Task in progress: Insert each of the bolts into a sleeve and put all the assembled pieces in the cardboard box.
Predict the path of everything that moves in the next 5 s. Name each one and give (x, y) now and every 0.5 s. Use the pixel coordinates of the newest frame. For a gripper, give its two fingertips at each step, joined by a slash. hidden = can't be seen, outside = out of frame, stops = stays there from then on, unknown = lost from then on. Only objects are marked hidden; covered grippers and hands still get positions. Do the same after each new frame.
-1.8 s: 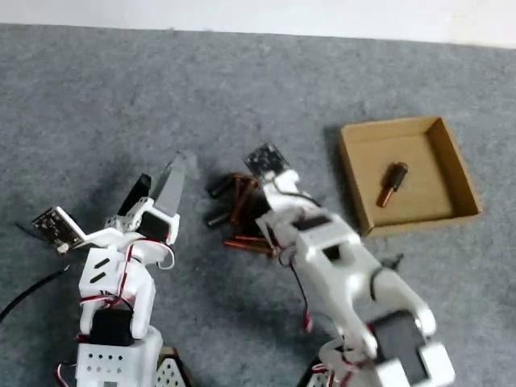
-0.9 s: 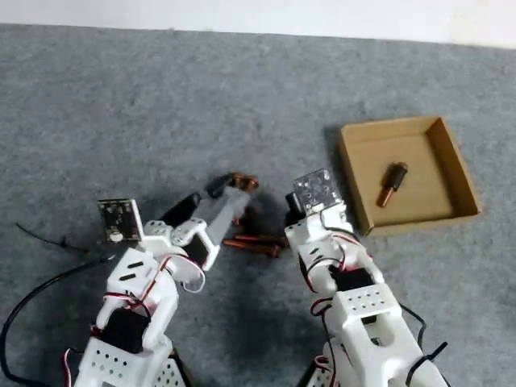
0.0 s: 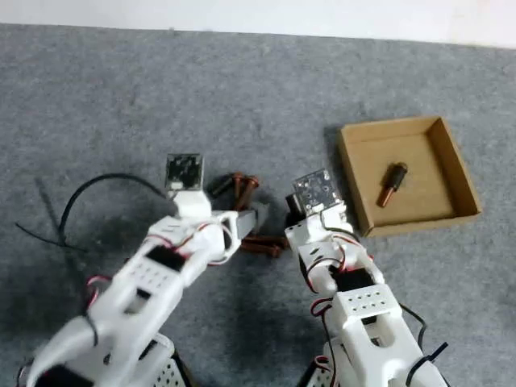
copper bolt: (237, 198) (237, 198) (237, 198) hidden hidden hidden hidden hidden (222, 196) stops
black sleeve: (295, 205) (296, 205) (306, 203) (308, 205) (310, 207) stops
black sleeve: (248, 221) (248, 221) (248, 221) (248, 221) (248, 221) (243, 221) (230, 220) (225, 221) hidden hidden hidden
left gripper: (223, 211)/(265, 209) (228, 210)/(269, 210) (226, 210)/(261, 212) (225, 210)/(259, 214) (225, 210)/(256, 215) (224, 210)/(251, 216) (221, 209)/(240, 216) (216, 208)/(235, 213) (206, 205)/(234, 208) (211, 204)/(243, 209) (216, 202)/(250, 209)
right gripper: (289, 212)/(305, 206) (289, 212)/(305, 206) (298, 211)/(315, 205) (301, 213)/(318, 207) (303, 214)/(320, 208) stops

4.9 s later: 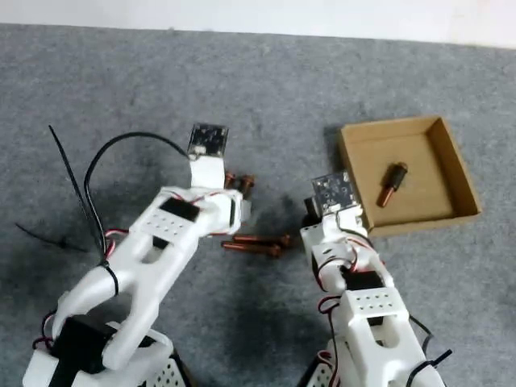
copper bolt: (239, 201) (239, 201) (239, 201) (239, 201) (239, 201) (242, 202) (239, 200) (229, 193) (214, 185) (206, 180) (177, 164)
black sleeve: (312, 208) (312, 208) (312, 208) (312, 208) (312, 208) (312, 208) (312, 207) (312, 203) (295, 199) (273, 193) (247, 201)
left gripper: (214, 203)/(249, 209) (219, 200)/(251, 208) (223, 198)/(252, 208) (226, 195)/(253, 205) (228, 192)/(251, 200) (236, 193)/(251, 199) (237, 192)/(247, 195) (226, 185)/(237, 187) (209, 176)/(223, 176) (196, 168)/(210, 168) (160, 153)/(174, 150)
right gripper: (305, 215)/(322, 210) (305, 215)/(322, 210) (305, 215)/(322, 210) (305, 215)/(322, 210) (305, 215)/(322, 210) (305, 215)/(322, 210) (305, 214)/(322, 208) (306, 210)/(322, 205) (288, 207)/(305, 200) (267, 203)/(285, 194) (244, 210)/(258, 198)

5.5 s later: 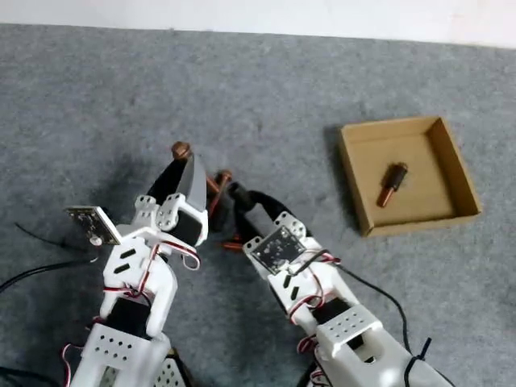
copper bolt: (198, 169) (198, 170) (198, 171) (202, 174) (214, 186) (231, 199) (249, 194) (295, 181) (382, 169) (410, 146) (422, 164)
black sleeve: (241, 196) (236, 198) (230, 199) (229, 199) (231, 200) (233, 199) (244, 189) (291, 175) (383, 163) (411, 139) (424, 155)
left gripper: (180, 157)/(193, 154) (180, 158)/(193, 155) (180, 159)/(193, 155) (184, 163)/(197, 159) (195, 174)/(209, 169) (206, 193)/(234, 184) (199, 197)/(238, 184) (178, 185)/(203, 170) (172, 184)/(198, 169) stops
right gripper: (238, 205)/(252, 193) (232, 207)/(246, 193) (226, 209)/(239, 193) (225, 209)/(238, 193) (227, 209)/(240, 193) (229, 208)/(243, 191) (240, 198)/(255, 183) (286, 184)/(302, 175) (374, 168)/(392, 169) (401, 145)/(420, 147) (415, 160)/(435, 163)

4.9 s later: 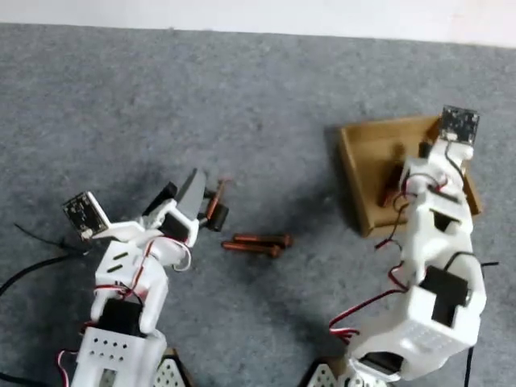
copper bolt: (422, 164) hidden hidden (413, 181) stops
black sleeve: (424, 155) hidden hidden (412, 173) stops
left gripper: (172, 183)/(198, 168) (172, 183)/(198, 168) (169, 183)/(195, 169) (164, 184)/(191, 169) (141, 183)/(166, 165) (134, 182)/(158, 164) (134, 182)/(158, 164) (122, 184)/(143, 163) (113, 185)/(132, 163) stops
right gripper: (416, 159)/(434, 161) (411, 165)/(439, 170) (400, 167)/(437, 173) (368, 191)/(411, 194) (296, 219)/(344, 206) (249, 231)/(302, 204) (217, 220)/(264, 194) (202, 217)/(244, 202) (203, 218)/(241, 205) (207, 220)/(241, 207) (210, 221)/(240, 208)

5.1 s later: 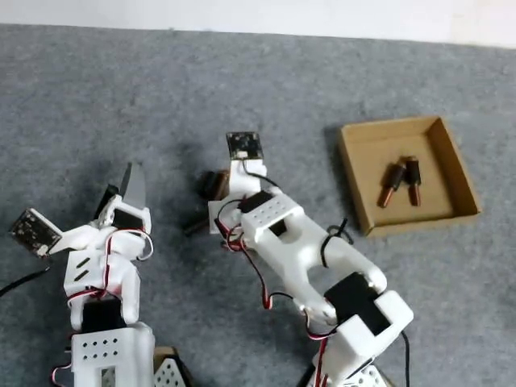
black sleeve: hidden hidden hidden hidden hidden (298, 201) (312, 204) (320, 206) stops
left gripper: (112, 185)/(131, 163) (112, 185)/(131, 162) (112, 185)/(131, 162) (136, 188)/(163, 173) (160, 192)/(195, 185) (185, 195)/(227, 196) (190, 203)/(233, 204) (198, 206)/(241, 211) (209, 203)/(250, 213) (217, 199)/(257, 213) (212, 190)/(250, 201)
right gripper: (210, 221)/(239, 209) (219, 219)/(242, 210) (228, 218)/(245, 212) (248, 212)/(265, 206) (268, 205)/(285, 200) (289, 199)/(306, 194) (303, 202)/(321, 198) (311, 203)/(330, 201) stops

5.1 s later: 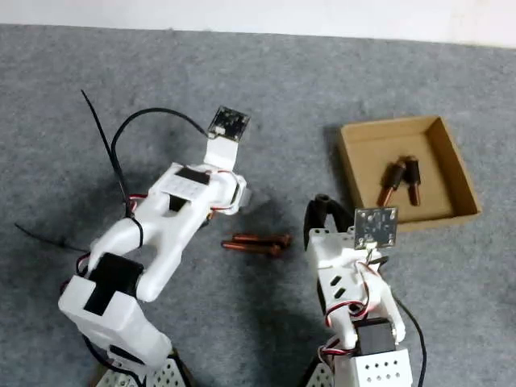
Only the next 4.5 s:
copper bolt: (218, 194) (218, 194) (218, 194) (217, 194) (216, 193) hidden hidden (193, 145) (210, 161) (215, 171)
black sleeve: (320, 206) (320, 206) (320, 206) (320, 206) (320, 204) (322, 198) (325, 192) (286, 198) (264, 206) (261, 208)
left gripper: (211, 188)/(248, 198) (207, 184)/(240, 193) (210, 185)/(231, 192) (211, 185)/(227, 191) (213, 183)/(223, 188) (205, 174)/(216, 179) (197, 165)/(209, 169) (189, 144)/(203, 145) (201, 151)/(216, 153) (204, 163)/(218, 164)
right gripper: (311, 203)/(330, 201) (311, 203)/(330, 201) (311, 203)/(330, 201) (311, 203)/(330, 201) (312, 202)/(330, 199) (313, 196)/(332, 193) (315, 189)/(333, 187) (278, 195)/(294, 188) (256, 204)/(272, 194) (252, 206)/(269, 195)

